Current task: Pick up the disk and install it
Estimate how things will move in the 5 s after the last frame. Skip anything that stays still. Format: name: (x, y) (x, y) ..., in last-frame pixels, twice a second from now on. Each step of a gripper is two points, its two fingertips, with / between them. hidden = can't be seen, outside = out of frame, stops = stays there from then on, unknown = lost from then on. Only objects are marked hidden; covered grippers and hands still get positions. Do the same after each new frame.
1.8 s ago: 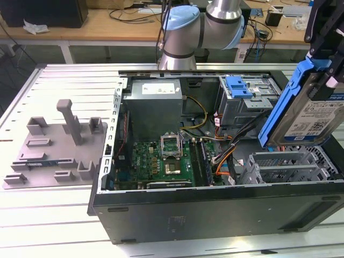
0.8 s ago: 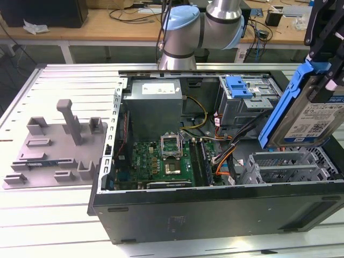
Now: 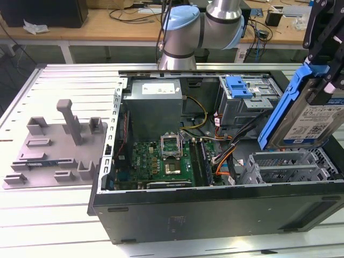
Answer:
hard drive in blue caddy: (309, 111) (308, 113) (307, 116) (306, 118) (306, 119) (305, 121) (305, 122) (304, 123) (304, 124) stops
gripper: (304, 87)/(314, 100) (303, 88)/(313, 102) (301, 93)/(311, 107) (301, 95)/(310, 108) (300, 96)/(310, 110) (300, 98)/(309, 112) (299, 99)/(308, 113) (298, 101)/(307, 114) (298, 102)/(307, 116) stops

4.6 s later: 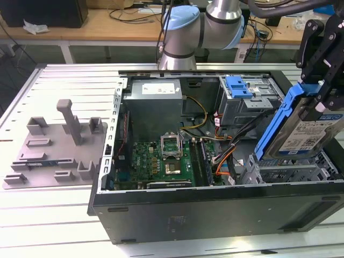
hard drive in blue caddy: (304, 126) (303, 127) (303, 129) (302, 130) (301, 132) (300, 134) (300, 136) (299, 138) (298, 140) (297, 141) (296, 143)
gripper: (297, 103)/(306, 117) (297, 104)/(306, 118) (297, 106)/(306, 119) (297, 107)/(305, 121) (296, 109)/(304, 123) (294, 112)/(303, 125) (293, 114)/(302, 128) (292, 116)/(300, 130) (291, 118)/(299, 132) (290, 120)/(298, 134) (289, 122)/(297, 135)

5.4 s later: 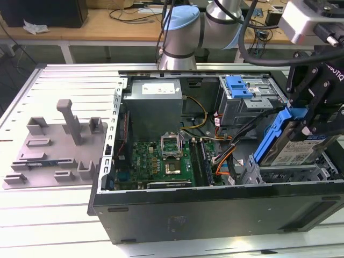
hard drive in blue caddy: (296, 145) (295, 147) (294, 148) (294, 149) (283, 165) (275, 178) stops
gripper: (288, 123)/(296, 137) (286, 126)/(294, 139) (285, 128)/(292, 142) (284, 129)/(292, 143) (284, 129)/(292, 143) (283, 125)/(294, 146) (283, 125)/(294, 146) (283, 125)/(294, 146) (283, 125)/(294, 146) (282, 123)/(293, 144) (279, 120)/(290, 138)

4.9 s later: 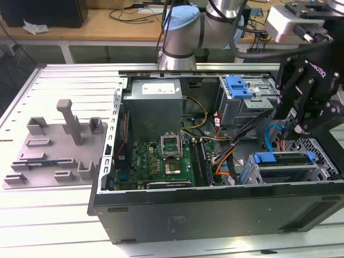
gripper: (279, 120)/(290, 139) (276, 116)/(287, 133) (274, 113)/(285, 130) (273, 111)/(284, 126) (272, 109)/(283, 124) (272, 107)/(284, 121) (273, 103)/(284, 116) (277, 102)/(289, 113) (282, 101)/(294, 113) (285, 101)/(296, 112) (290, 101)/(301, 112)

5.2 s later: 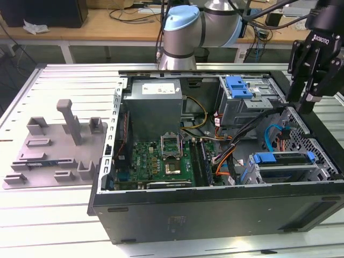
gripper: (292, 101)/(303, 112) (293, 101)/(302, 112) (296, 102)/(304, 112) (297, 101)/(305, 111) (296, 100)/(306, 109) (294, 103)/(303, 111) (293, 104)/(301, 112) (292, 105)/(299, 111) (293, 105)/(299, 111) (294, 108)/(297, 111) (292, 109)/(295, 112)

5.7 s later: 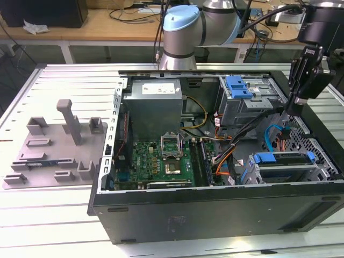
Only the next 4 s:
gripper: (291, 111)/(294, 114) (293, 114)/(295, 117) (293, 116)/(295, 119) (293, 118)/(295, 121) (293, 121)/(295, 124) stops

